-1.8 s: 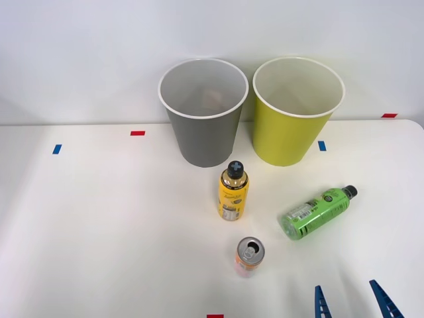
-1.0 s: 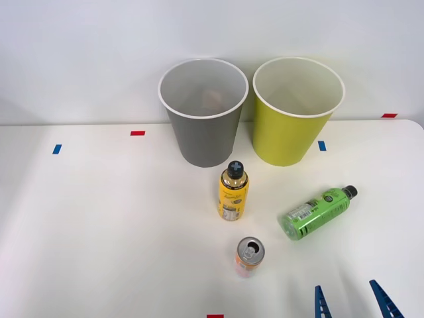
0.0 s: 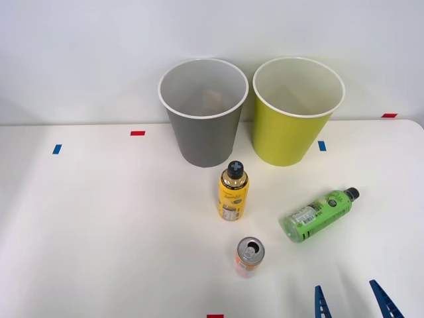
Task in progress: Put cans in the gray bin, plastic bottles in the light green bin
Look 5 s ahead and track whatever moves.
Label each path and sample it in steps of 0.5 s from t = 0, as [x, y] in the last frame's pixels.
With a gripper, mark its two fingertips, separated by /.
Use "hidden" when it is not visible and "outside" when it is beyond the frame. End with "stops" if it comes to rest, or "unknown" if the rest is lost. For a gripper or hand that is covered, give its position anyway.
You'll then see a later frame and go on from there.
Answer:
robot's right gripper: [321, 290]/[371, 284] [321, 290]/[371, 284] [321, 290]/[371, 284] [321, 290]/[371, 285] [320, 287]/[372, 283] [336, 250]/[388, 257] [361, 261]/[407, 293] [354, 210]/[383, 252] [345, 195]/[371, 238] [341, 193]/[364, 236] [330, 193]/[354, 232]

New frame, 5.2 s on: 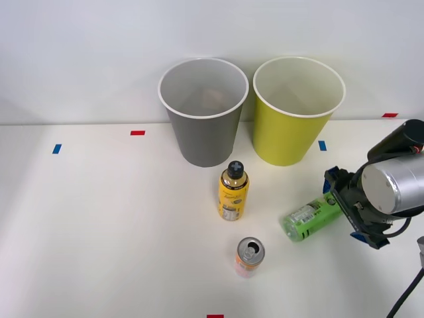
green plastic bottle: [319, 214] [320, 214] [320, 214] [319, 212] [335, 206] [342, 165] [345, 112] [348, 59] [340, 41] [329, 33] [319, 25]
robot's right gripper: [327, 194]/[352, 233] [322, 195]/[345, 232] [318, 197]/[337, 226] [325, 204]/[329, 210] [333, 191]/[340, 195] [349, 187]/[358, 188] [344, 135]/[353, 136] [346, 46]/[355, 49] outside outside [315, 3]/[327, 5]

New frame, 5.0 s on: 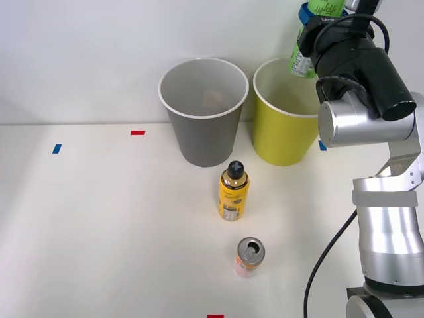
green plastic bottle: [319, 25] [296, 96] [289, 126] stops
robot's right gripper: [315, 3]/[327, 5] [295, 2]/[343, 6] [297, 10]/[349, 10] [315, 45]/[370, 48] [343, 104]/[401, 105] [366, 172]/outside [380, 203]/outside [392, 236]/outside [395, 247]/outside [384, 260]/outside [372, 292]/outside

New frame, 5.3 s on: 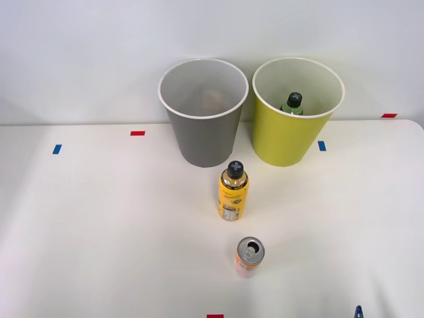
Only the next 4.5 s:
robot's right gripper: [362, 311]/outside outside outside stops

